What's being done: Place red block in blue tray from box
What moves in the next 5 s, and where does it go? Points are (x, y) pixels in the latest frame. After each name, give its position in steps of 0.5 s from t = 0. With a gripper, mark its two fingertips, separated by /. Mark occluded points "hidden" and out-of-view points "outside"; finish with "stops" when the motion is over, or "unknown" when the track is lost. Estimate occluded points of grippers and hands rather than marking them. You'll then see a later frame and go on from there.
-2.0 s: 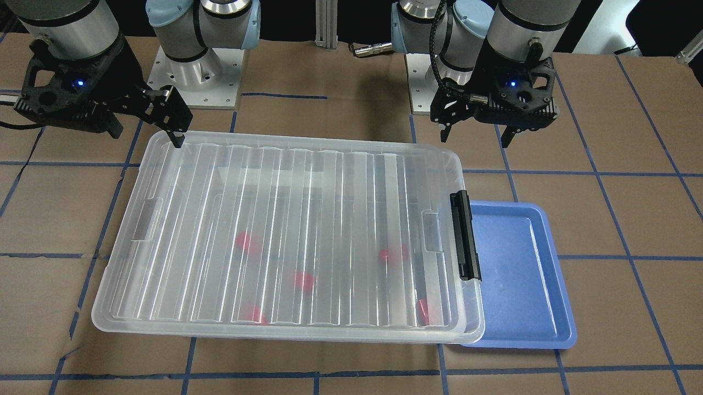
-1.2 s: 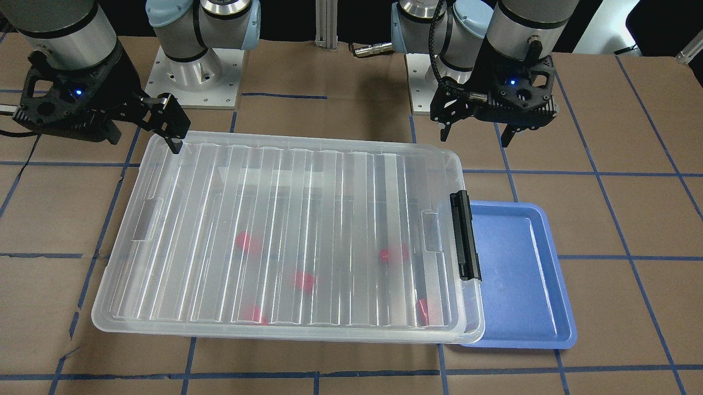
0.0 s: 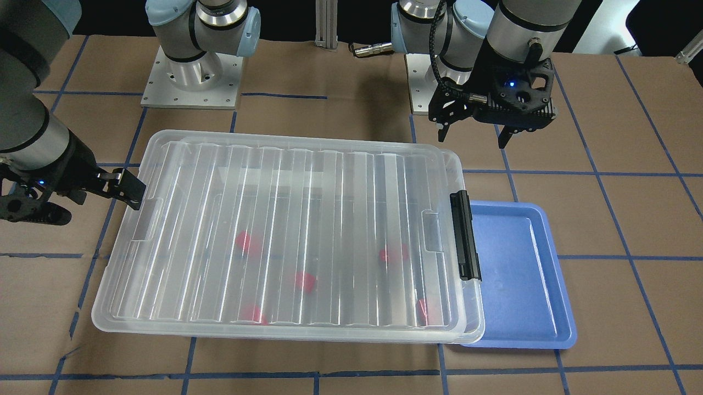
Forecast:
clear ribbed plastic lid: (289, 233) (289, 233) (289, 233) (283, 233) (278, 233) (269, 232) (251, 231) (235, 231) (220, 230) (208, 230) (197, 229)
robot's left gripper: (497, 144)/(443, 138) (497, 143)/(442, 137) (497, 142)/(442, 136) (497, 142)/(442, 136) (497, 142)/(443, 136) (497, 142)/(443, 136) (497, 141)/(443, 135) (494, 147)/(440, 136) (485, 157)/(435, 135) (478, 167)/(436, 135) (470, 193)/(447, 150)
robot's right gripper: (137, 204)/(86, 198) (147, 205)/(98, 200) (142, 207)/(94, 201) (143, 207)/(96, 201) (133, 209)/(85, 204) (120, 212)/(71, 209) (100, 212)/(50, 210) (85, 211)/(33, 211) (69, 214)/(16, 214) (56, 212)/(2, 214) (49, 212)/outside

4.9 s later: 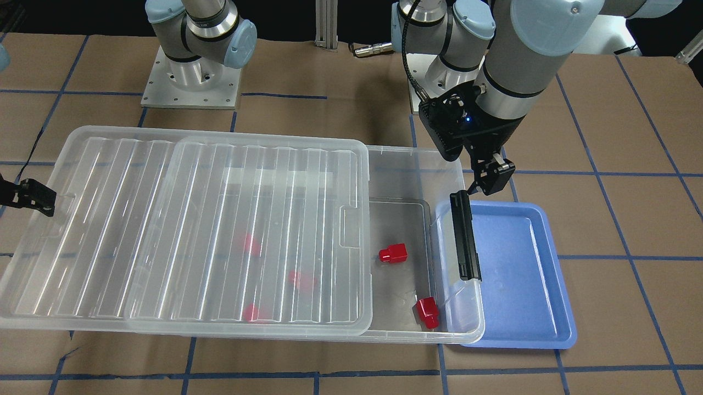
red block: (393, 253) (393, 253) (393, 253) (393, 253) (393, 253) (393, 253) (393, 253) (393, 253) (395, 254) (397, 254) (428, 245)
robot's left gripper: (471, 189)/(446, 148) (455, 213)/(442, 169) (432, 222)/(422, 178) (421, 237)/(412, 196) (408, 254)/(401, 216) (396, 268)/(390, 231) (395, 269)/(390, 233) (395, 269)/(390, 238) (392, 264)/(390, 250) (396, 264)/(394, 250) (405, 246)/(402, 231)
robot's right gripper: (49, 212)/outside (45, 212)/outside (37, 212)/outside (20, 211)/outside (34, 204)/outside (133, 193)/(75, 183) (178, 181)/(124, 170) (188, 179)/(134, 169) (185, 177)/(130, 167) (188, 159)/(134, 149) (189, 158)/(135, 148)

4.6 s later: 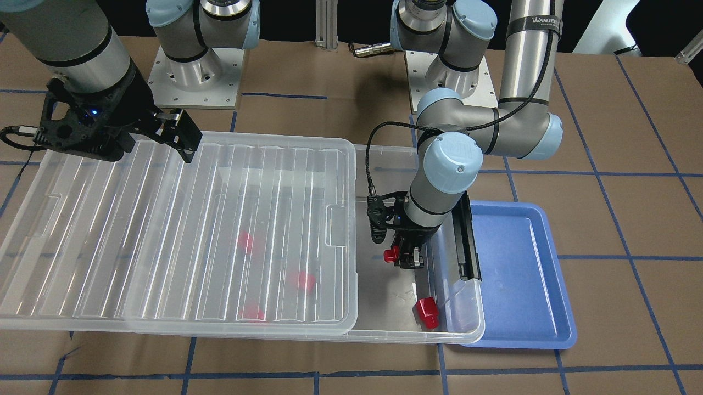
red block: (398, 255) (434, 243) (471, 232) (507, 221) (508, 236) (507, 253) (505, 260) (503, 261) stops
robot's left gripper: (398, 262)/(395, 248) (407, 240)/(404, 225) (438, 219)/(434, 203) (506, 230)/(499, 215) (526, 253)/(522, 238) (511, 269)/(509, 255) (501, 268)/(499, 252) (511, 275)/(502, 237) (525, 238)/(512, 196) (534, 187)/(517, 145) (501, 170)/(477, 130)
robot's right gripper: (189, 158)/(135, 148) (189, 158)/(135, 148) (190, 159)/(136, 150) (186, 160)/(132, 151) (152, 167)/(98, 155) (77, 170)/(20, 164) (13, 178)/outside outside (9, 192)/outside (14, 193)/outside (22, 195)/outside

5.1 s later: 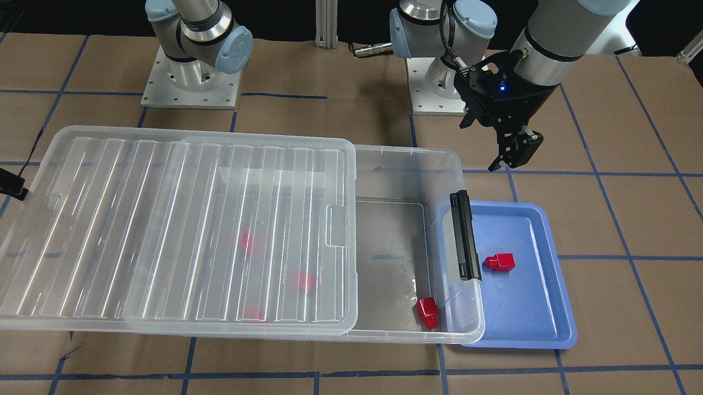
clear ribbed plastic lid: (185, 228) (200, 229) (215, 230) (228, 231) (242, 231) (253, 232) (253, 232) (254, 232) (257, 231) (264, 231) (275, 231)
robot's left gripper: (493, 168)/(466, 129) (471, 149)/(424, 127) (479, 136)/(426, 127) (495, 137)/(442, 129) stops
robot's right gripper: (24, 196)/outside (36, 200)/outside (55, 205)/(9, 201) (72, 205)/(26, 201) (83, 206)/(37, 202) (97, 204)/(50, 199) (112, 205)/(65, 200) (123, 206)/(78, 202) (138, 205)/(96, 203) (158, 203)/(118, 203) (175, 203)/(135, 204)

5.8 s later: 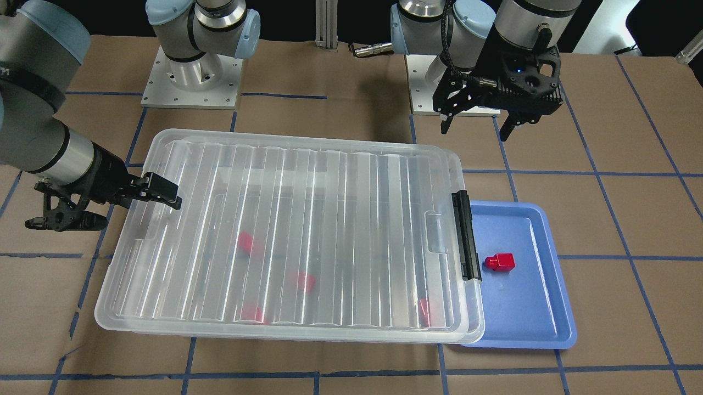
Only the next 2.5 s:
robot's right gripper: (178, 205)/(138, 205) (141, 210)/(93, 211) (125, 204)/(71, 202) (170, 190)/(113, 183) (193, 180)/(137, 173) (189, 179)/(131, 172)

